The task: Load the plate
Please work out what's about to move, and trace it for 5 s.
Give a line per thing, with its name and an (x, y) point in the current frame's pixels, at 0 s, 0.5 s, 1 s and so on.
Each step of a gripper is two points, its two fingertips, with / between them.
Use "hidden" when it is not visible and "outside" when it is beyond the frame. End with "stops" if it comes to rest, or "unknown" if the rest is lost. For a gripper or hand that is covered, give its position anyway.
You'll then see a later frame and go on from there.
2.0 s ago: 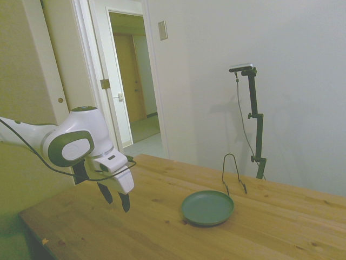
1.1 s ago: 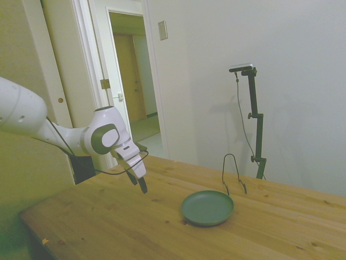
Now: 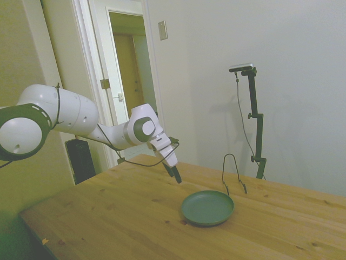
green plate: (208, 208) (208, 208) (208, 208) (208, 208) (208, 208) (208, 208) (205, 208) (197, 206) (191, 205) (186, 200) (182, 189)
gripper: (176, 179)/(169, 174) (189, 179)/(181, 173) (198, 190)/(188, 185) (196, 200)/(186, 193) (196, 198)/(186, 192) (195, 203)/(185, 196) (187, 199)/(179, 193) (180, 196)/(176, 193) (178, 190)/(177, 190) (177, 187)/(177, 187) (174, 173)/(174, 173)

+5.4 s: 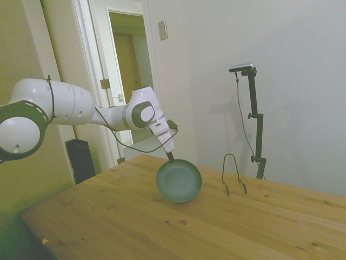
green plate: (179, 181) (176, 161) (186, 156) (195, 151) (205, 149) (214, 149) (224, 150) (228, 153) (232, 156) (235, 161) (235, 161)
gripper: (172, 161)/(172, 161) (171, 141)/(171, 141) (173, 138)/(173, 138) (189, 129)/(189, 129) (200, 125)/(200, 125) (214, 125)/(214, 125) (221, 127)/(221, 127) (223, 129)/(223, 129) (230, 133)/(230, 133) (234, 138)/(234, 138) (234, 139)/(234, 139)

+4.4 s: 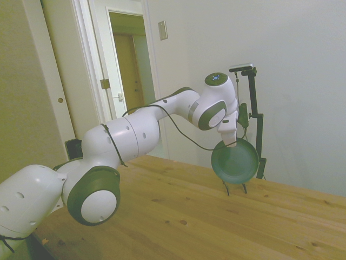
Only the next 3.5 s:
gripper: (234, 137)/(234, 137) (234, 139)/(234, 139) (234, 133)/(234, 133) (236, 135)/(236, 135) (237, 138)/(237, 138) (237, 138)/(237, 138) (237, 141)/(236, 135) (237, 144)/(236, 131)

